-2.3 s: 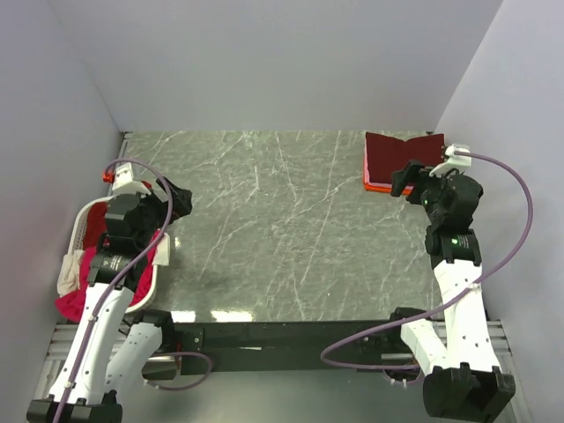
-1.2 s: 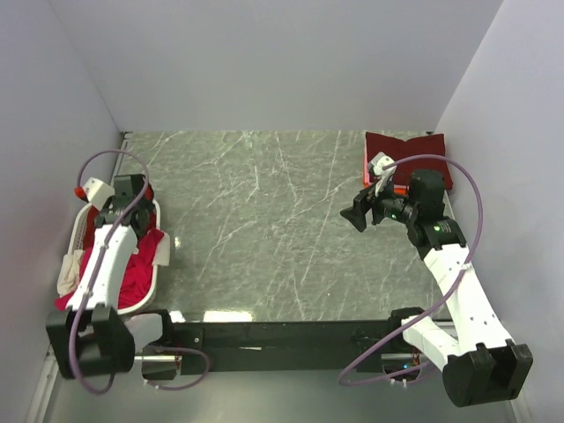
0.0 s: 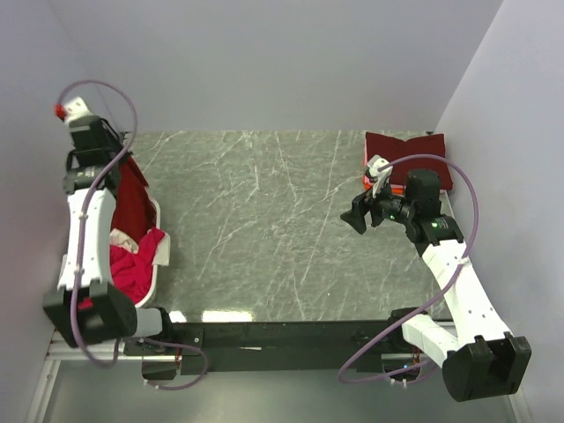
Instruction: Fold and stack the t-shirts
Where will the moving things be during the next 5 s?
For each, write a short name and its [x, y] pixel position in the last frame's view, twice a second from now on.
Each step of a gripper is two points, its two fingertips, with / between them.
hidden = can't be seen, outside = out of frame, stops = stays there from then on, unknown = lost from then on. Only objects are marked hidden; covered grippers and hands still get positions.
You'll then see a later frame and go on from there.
dark red t-shirt: [123, 200] [140, 155] [180, 117] [260, 158] [276, 209] [276, 221] [277, 222] [280, 220] [281, 201] [282, 197] [286, 216]
robot's left gripper: [119, 150]/[119, 150] [79, 51]/[79, 51] outside [235, 26]/[235, 26] [192, 186]/[211, 173] [241, 212]/[260, 214] [249, 232]/[267, 235] [262, 233]/[262, 233] [242, 137]/[242, 137] [209, 111]/[209, 111] [241, 97]/[241, 97]
robot's right gripper: [341, 215]/[357, 198] [341, 215]/[357, 198] [342, 214]/[358, 198] [344, 213]/[361, 198] [341, 230]/[352, 212] [326, 242]/[333, 225] [317, 246]/[324, 230] [315, 227]/[315, 227] [326, 151]/[326, 151] [378, 132]/[378, 132] [323, 127]/[323, 127]

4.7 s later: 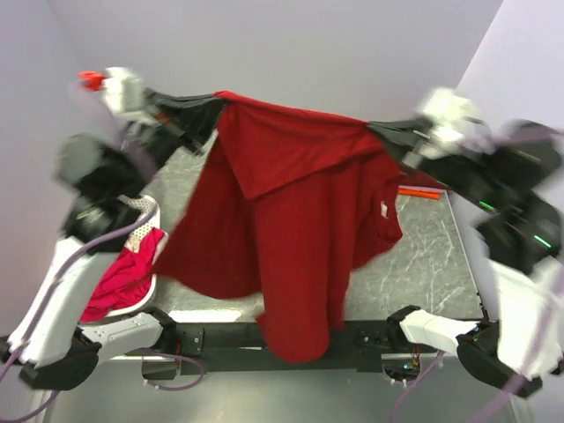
dark red t-shirt: [286, 211] [286, 220] [286, 220] [286, 220] [286, 220] [289, 217] [302, 206] stops
robot's left gripper: [230, 93]/[230, 93] [245, 114]/[264, 108] [217, 150]/[233, 147] [214, 214]/[223, 213] [217, 220]/[228, 218] [224, 221]/[224, 221] [190, 132]/[197, 130] [209, 175]/[225, 174] [230, 239]/[246, 233] [237, 216]/[248, 210] [232, 209]/[232, 209]
robot's right gripper: [361, 120]/[361, 120] [325, 141]/[334, 137] [328, 219]/[330, 207] [322, 291]/[314, 279] [321, 292]/[317, 286] [326, 283]/[326, 283] [377, 273]/[377, 273] [366, 259]/[366, 244] [331, 276]/[330, 262] [331, 286]/[330, 272] [329, 276]/[329, 276]

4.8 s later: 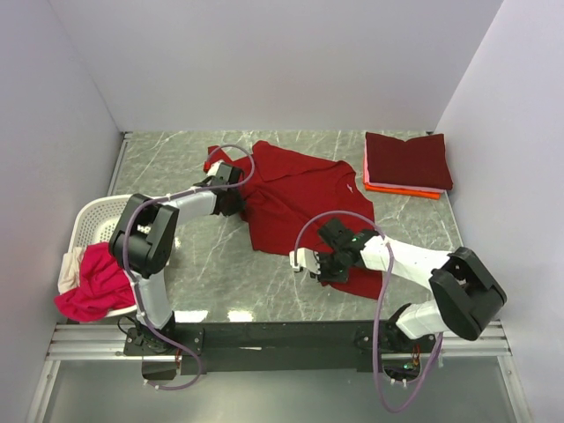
dark red t-shirt: [304, 209] [298, 197] [297, 207] [302, 227] stops
robot's left gripper: [239, 209]/[239, 209] [203, 169]/[203, 169] [203, 189]/[203, 189] [199, 217]/[216, 213] [198, 212]/[215, 205] [170, 192]/[191, 182] [170, 191]/[191, 181] [171, 191]/[191, 181] [171, 190]/[187, 180] [178, 184]/[186, 179] [183, 184]/[186, 183]
robot's right gripper: [327, 280]/[327, 280] [343, 219]/[343, 219] [369, 271]/[369, 271] [371, 280]/[371, 264] [297, 208]/[299, 199] [279, 197]/[282, 190] [276, 199]/[279, 193] [279, 191]/[279, 191] [279, 185]/[279, 185] [295, 151]/[295, 151] [295, 138]/[295, 138]

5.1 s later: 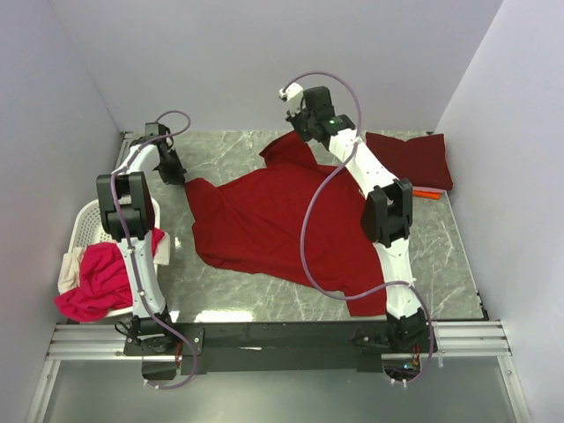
dark red t-shirt: [302, 226] [301, 224] [301, 223] [300, 223] [300, 224] [295, 213] [287, 194] [306, 150] [316, 177] [295, 223] [274, 239]
robot's left gripper: [186, 184]/[186, 184] [185, 182]/[185, 182] [171, 159]/[171, 159] [183, 179]/[192, 175] [188, 181]/[194, 179] [190, 181]/[190, 181] [171, 152]/[171, 152] [131, 118]/[131, 118] [39, 131]/[39, 131] [142, 144]/[142, 144] [178, 169]/[178, 169]
robot's right gripper: [299, 131]/[299, 131] [310, 117]/[310, 117] [312, 116]/[312, 116] [312, 119]/[312, 119] [312, 121]/[312, 121] [312, 122]/[312, 122] [324, 100]/[324, 100] [421, 19]/[421, 19] outside [396, 10]/[396, 10] [307, 134]/[307, 134]

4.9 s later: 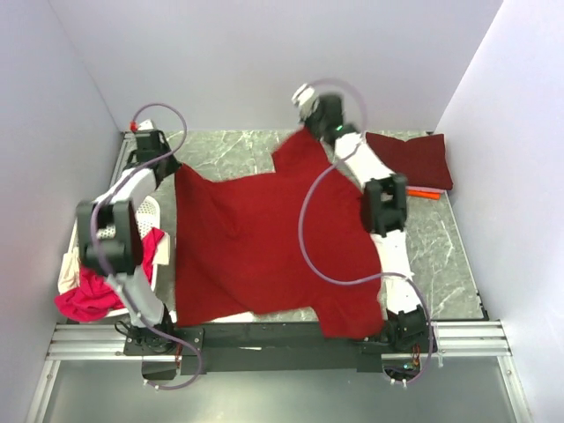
dark red t-shirt: [275, 241] [270, 224] [270, 222] [269, 225] [269, 227] [269, 231] [269, 233] [269, 233] [269, 237] stops
robot's left gripper: [176, 165]/[176, 165] [173, 160]/[173, 160] [168, 158]/[168, 158] [164, 164]/[164, 164] [162, 170]/[162, 170] [161, 176]/[161, 176] [160, 177]/[160, 177] [160, 174]/[160, 174] [161, 181]/[161, 181] [136, 167]/[152, 161] [141, 170]/[156, 164]
robot's right gripper: [309, 125]/[309, 125] [306, 112]/[306, 112] [315, 103]/[315, 103] [321, 132]/[321, 132] [325, 133]/[325, 133] [331, 146]/[331, 146] [336, 148]/[336, 148] [339, 153]/[339, 153] [341, 163]/[341, 163] [342, 183]/[342, 183] [339, 202]/[339, 201]

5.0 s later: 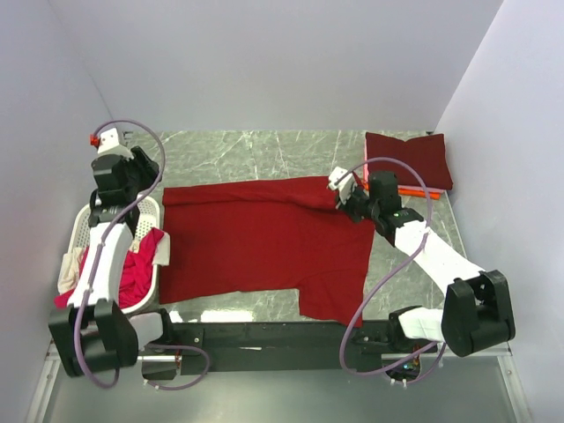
robot's left gripper: [141, 170]/[156, 164] [157, 187]/[176, 185] [161, 192]/[181, 191] [162, 193]/[181, 191] [162, 193]/[181, 191] [162, 193]/[182, 191] [162, 193]/[182, 191] [162, 193]/[182, 191] [163, 193]/[183, 191] [165, 194]/[185, 193] [167, 194]/[187, 193]
robot's right gripper: [338, 206]/[339, 205] [319, 196]/[327, 184] [309, 202]/[317, 196] [307, 206]/[313, 201] [308, 206]/[308, 206] [310, 215]/[310, 215] [307, 226]/[307, 226] [292, 228]/[293, 226] [305, 217]/[307, 215] [298, 229]/[299, 228] [304, 214]/[306, 213]

